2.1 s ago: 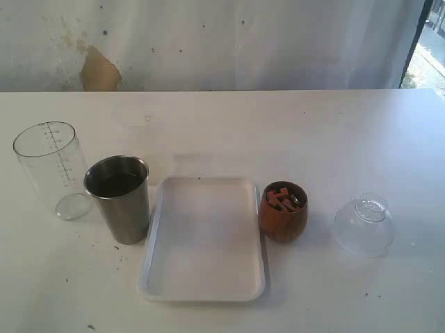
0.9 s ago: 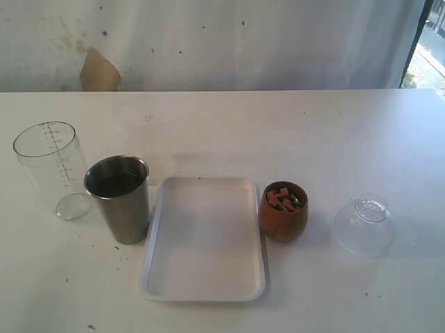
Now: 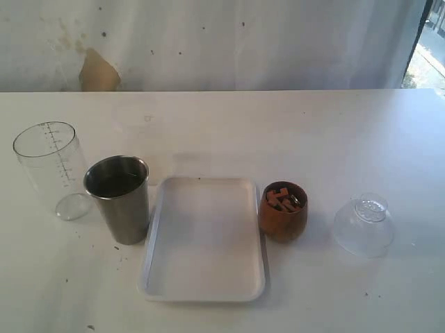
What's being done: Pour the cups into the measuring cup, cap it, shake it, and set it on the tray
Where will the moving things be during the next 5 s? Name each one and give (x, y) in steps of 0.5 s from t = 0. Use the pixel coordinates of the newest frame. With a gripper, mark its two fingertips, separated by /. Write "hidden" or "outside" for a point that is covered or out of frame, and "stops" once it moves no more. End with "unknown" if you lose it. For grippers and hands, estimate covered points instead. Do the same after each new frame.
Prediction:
clear measuring cup: (54, 170) (54, 170) (54, 170) (54, 170) (54, 170) (49, 171) (37, 174) (52, 130) (204, 127) (252, 225) (192, 189)
robot's left gripper: outside outside outside/(12, 95) outside/(48, 125) outside/(56, 141) (23, 157)/(49, 155) (34, 167)/(39, 167) outside (213, 130)/(218, 132) (220, 191)/(224, 196) (180, 176)/(184, 179)

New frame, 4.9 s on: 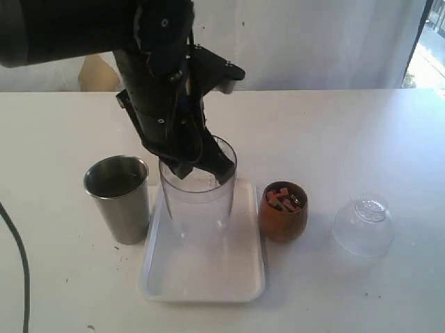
clear measuring cup: (198, 189) (167, 191) (98, 248) (75, 271) (77, 267) (68, 269) (60, 274) (59, 274) (59, 274) (59, 274) (44, 270)
robot's left gripper: (183, 171)/(188, 175) (152, 171)/(157, 175) (41, 258)/(46, 262) (66, 254)/(71, 257) (62, 250)/(67, 253) (48, 215)/(90, 238) (42, 191)/(85, 215) (61, 249)/(85, 273) (59, 246)/(93, 283) (54, 274)/(85, 310) (58, 294)/(59, 296)

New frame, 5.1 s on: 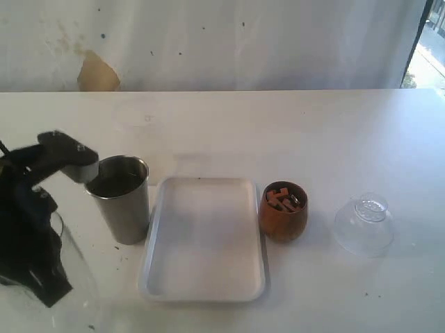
clear measuring cup: (40, 269) (132, 164) (217, 87) (275, 120) (307, 143) (301, 145) (299, 145) (303, 151) (307, 157) (316, 148) (328, 147)
robot's left gripper: (56, 282)/(58, 284) (132, 73)/(134, 74) (246, 89)/(248, 90) (319, 122)/(320, 123) (320, 153)/(321, 155) (318, 165)/(319, 167) (310, 155)/(311, 157) (324, 168)/(326, 170) (326, 151)/(341, 170) (339, 119)/(355, 138) (331, 98)/(347, 118)

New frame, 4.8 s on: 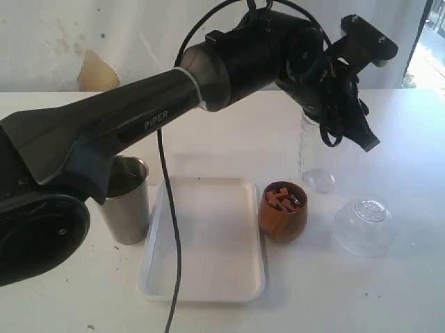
robot's left gripper: (342, 114)/(359, 133) (318, 81)/(334, 101) (295, 61)/(295, 61) (140, 66)/(140, 66) (34, 164)/(35, 164) (16, 174)/(16, 174) outside outside outside outside outside

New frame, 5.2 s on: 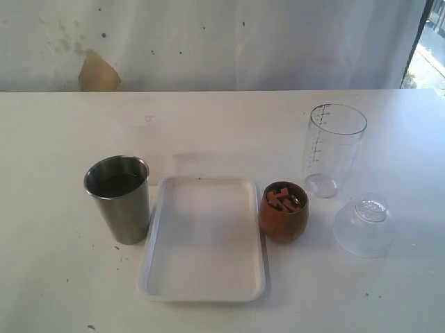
brown wooden cup: (283, 212) (283, 212) (283, 212) (283, 212) (283, 212) (283, 212) (281, 200) (280, 189) (304, 135) (366, 17) (403, 78)
small brown and gold pieces: (283, 201) (283, 201) (283, 201) (283, 201) (283, 201) (283, 201) (282, 191) (280, 180) (304, 126) (366, 6) (402, 69)
clear dome lid: (364, 226) (364, 226) (364, 226) hidden hidden (373, 221) stops
robot's right gripper: outside (369, 200)/(440, 182) (293, 231)/(348, 193) (272, 232)/(319, 198) (262, 229)/(307, 201) (255, 222)/(298, 199) (257, 218)/(296, 198) (253, 223)/(286, 202) (264, 163)/(302, 145) (330, 34)/(381, 20) (379, 89)/(418, 65)

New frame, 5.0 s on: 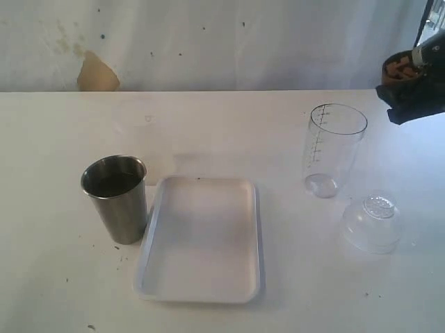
brown wooden cup: (403, 78) (390, 62) (376, 65) (371, 68) (365, 72) (361, 75) (360, 77) (357, 79) (357, 80) (356, 78) (353, 79)
small brown and gold pieces: (402, 69) (386, 59) (370, 66) (364, 72) (356, 78) (348, 86) (342, 102) (325, 168) (322, 176) stops
robot's right gripper: (379, 89)/(418, 65) (373, 75)/(408, 39) (362, 87)/(385, 43) (360, 92)/(373, 44) (350, 95)/(354, 47) (353, 92)/(353, 44) (358, 99)/(348, 54) (356, 98)/(344, 55) (357, 99)/(336, 60) (364, 94)/(340, 57) (367, 89)/(336, 57)

